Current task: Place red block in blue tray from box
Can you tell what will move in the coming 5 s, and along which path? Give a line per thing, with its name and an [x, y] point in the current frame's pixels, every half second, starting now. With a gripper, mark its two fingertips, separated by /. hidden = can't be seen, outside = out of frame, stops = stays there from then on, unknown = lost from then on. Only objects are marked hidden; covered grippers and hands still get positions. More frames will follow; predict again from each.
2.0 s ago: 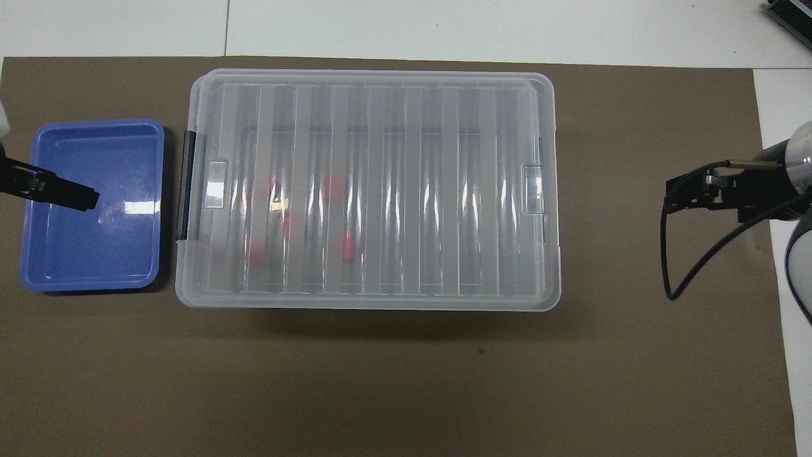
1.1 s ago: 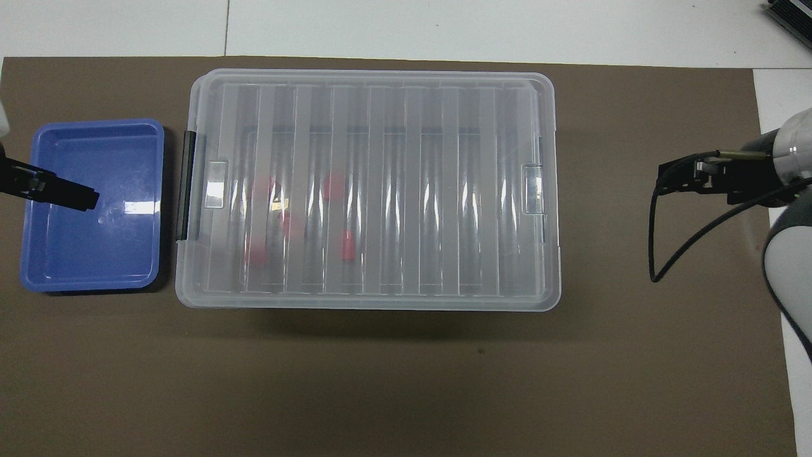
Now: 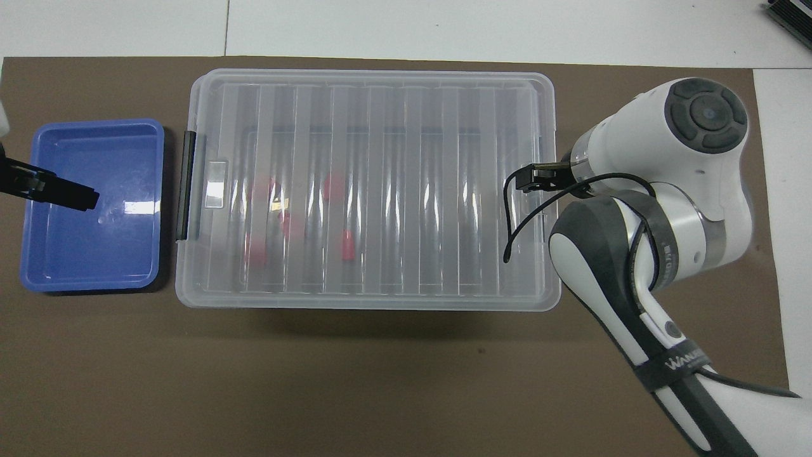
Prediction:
clear ribbed plastic lid: [373, 189] [374, 189] [417, 189] [445, 190] [479, 191] [491, 192] [503, 192] stops
robot's left gripper: [86, 198]/[17, 177] [86, 198]/[17, 177] [86, 198]/[17, 177] [86, 198]/[17, 177] [86, 198]/[17, 177] [86, 198]/[17, 177] [86, 199]/[17, 179] [127, 157]/[61, 169] [258, 134]/[211, 159] [300, 178]/[259, 202] [301, 195]/[259, 219]
robot's right gripper: [580, 189]/[527, 188] [593, 196]/[541, 197] [635, 188]/[583, 195] [666, 185]/[616, 198] [688, 182]/[641, 202] [704, 183]/[658, 204] [711, 184]/[665, 205] [713, 184]/[667, 206] [704, 188]/[648, 197] [698, 194]/[635, 190] [731, 199]/[661, 190]

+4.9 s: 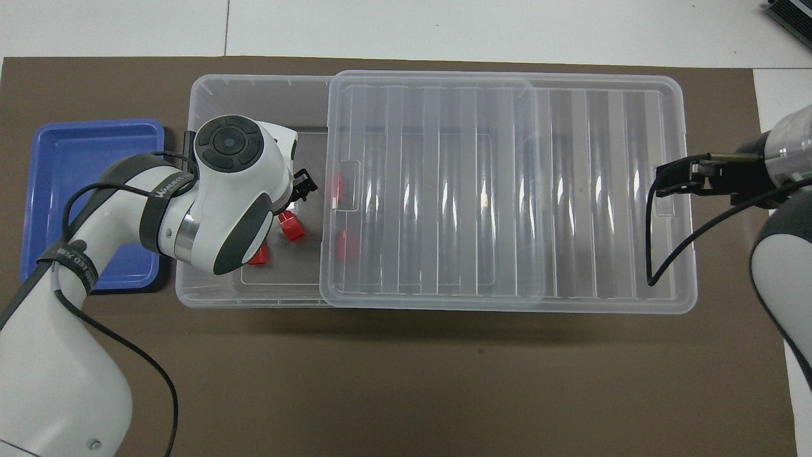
red block: [291, 226] [291, 226] [291, 226] [291, 226] [292, 226] [291, 225] [269, 216] [190, 201] [107, 201] [97, 204] [95, 209]
robot's left gripper: [296, 194]/[255, 217] [310, 199]/[268, 222] [307, 218]/[266, 238] [303, 215]/[267, 232] [303, 216]/[272, 231] [297, 220]/[281, 227] [279, 209]/[264, 217] [183, 188]/[161, 196] [87, 196]/[64, 202] [109, 194]/[90, 199] [92, 207]/[74, 209]
robot's right gripper: [723, 197]/[655, 189] [723, 207]/[655, 194] [713, 211]/[644, 200] [715, 211]/[645, 201] [722, 212]/[654, 199] [732, 214]/[662, 201] [732, 214]/[661, 202] [732, 214]/[662, 202] [730, 212]/[660, 200] [726, 210]/[657, 197] [724, 209]/[655, 197]

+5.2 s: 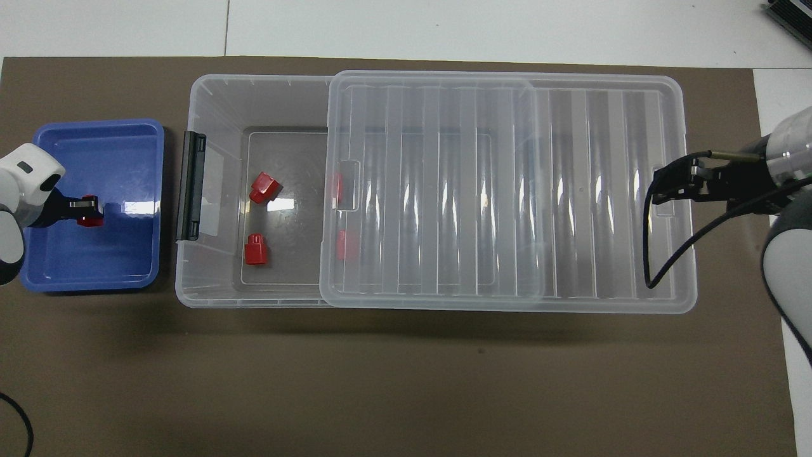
red block: [90, 212] [104, 205] stops
robot's left gripper: [96, 211]/[79, 213] [110, 201]/[93, 202] [110, 200]/[93, 202] [122, 202]/[87, 204] [88, 191]/[46, 193] [115, 193]/[55, 194] [97, 193]/[32, 193] [118, 204]/[49, 205] [102, 218]/[29, 221] stops
robot's right gripper: [724, 210]/[655, 197] [723, 210]/[654, 197] [723, 210]/[654, 198] [722, 208]/[654, 196] [722, 208]/[654, 196] [722, 207]/[654, 195] [723, 204]/[655, 191] [728, 193]/[668, 182] [720, 183]/[711, 181] [709, 180]/[709, 180] [695, 180]/[694, 180]

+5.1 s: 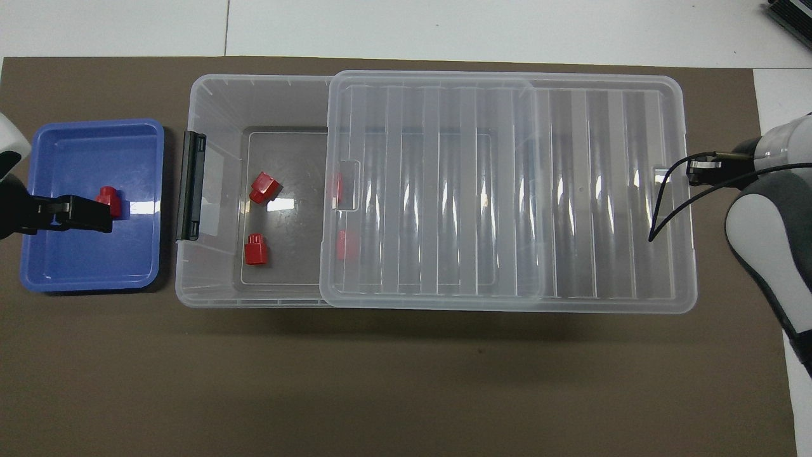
clear ribbed plastic lid: [506, 190] [476, 190] [441, 190] [414, 189] [393, 189] [381, 189] [375, 189] [371, 189] stops
robot's right gripper: [691, 180]/[690, 180] [658, 182]/[658, 182] [626, 187]/[626, 187] [598, 195]/[597, 195] [574, 201]/[573, 201] [565, 203]/[564, 203] [560, 205]/[559, 205] [558, 205]/[557, 205] [553, 206]/[553, 206] [559, 204]/[559, 204] [603, 201]/[599, 200]

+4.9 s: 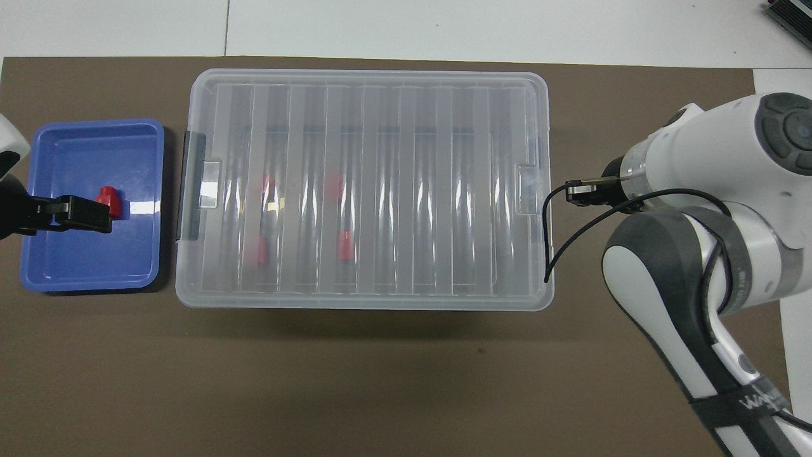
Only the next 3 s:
robot's right gripper: [587, 199]/[587, 199] [662, 206]/[623, 203] [718, 195]/[650, 192] [725, 198]/[655, 194] [737, 216]/[666, 211] stops

